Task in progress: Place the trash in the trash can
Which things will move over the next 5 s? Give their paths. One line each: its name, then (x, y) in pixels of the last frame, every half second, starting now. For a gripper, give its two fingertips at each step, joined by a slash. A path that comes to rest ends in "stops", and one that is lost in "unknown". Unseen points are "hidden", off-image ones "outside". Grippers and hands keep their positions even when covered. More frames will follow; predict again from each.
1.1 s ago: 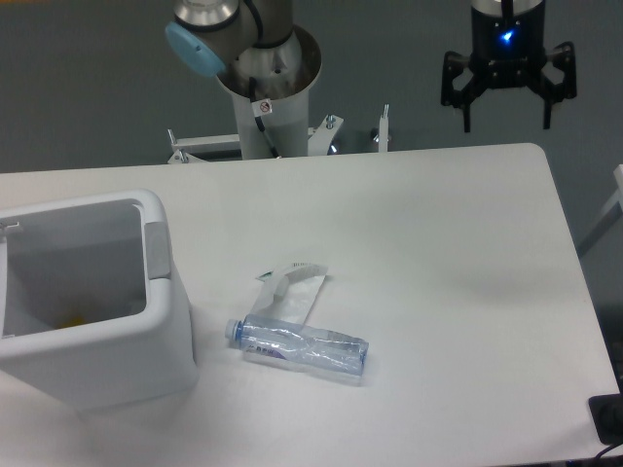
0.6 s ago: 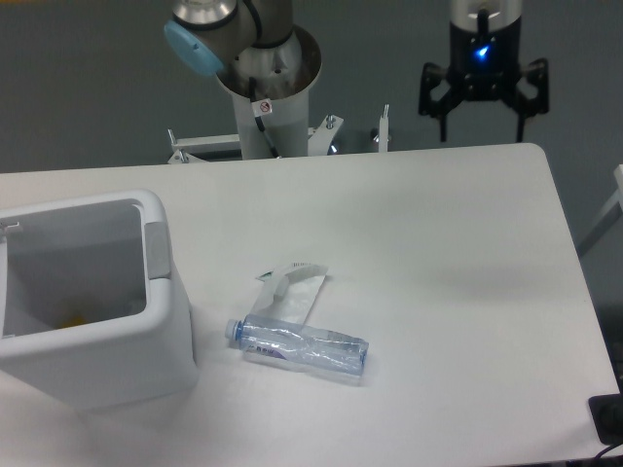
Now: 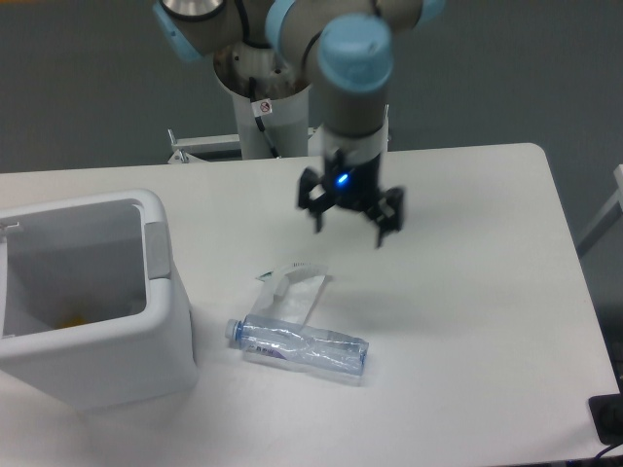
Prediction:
white plastic wrapper: (290, 294) (290, 294) (290, 294) (296, 292) (258, 283) (183, 270) (107, 258) (89, 283) (100, 308) stops
gripper: (369, 245)/(314, 231) (298, 291)/(249, 269) (284, 299)/(245, 279) (266, 293)/(266, 293) (293, 264)/(293, 264) (290, 235)/(290, 235) (90, 194)/(90, 194) (71, 243)/(3, 211) (119, 248)/(35, 219) (354, 266)/(305, 297) (362, 305)/(324, 341)

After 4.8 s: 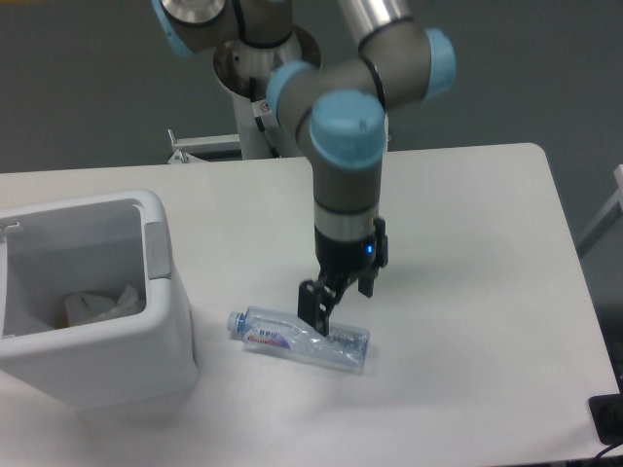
clear plastic bottle: (302, 339) (302, 338) (302, 338) (300, 333) (299, 329) (298, 326) (311, 330) (374, 332) (354, 307) (188, 273) (140, 287)
gripper: (364, 294)/(323, 330) (370, 321)/(342, 362) (368, 323)/(345, 366) (363, 323)/(341, 366) (361, 332)/(341, 369) (354, 341)/(340, 366) (368, 345)/(354, 371) (456, 348)/(439, 377) (448, 320)/(414, 340) (230, 295)/(173, 299) (128, 305)/(67, 305)

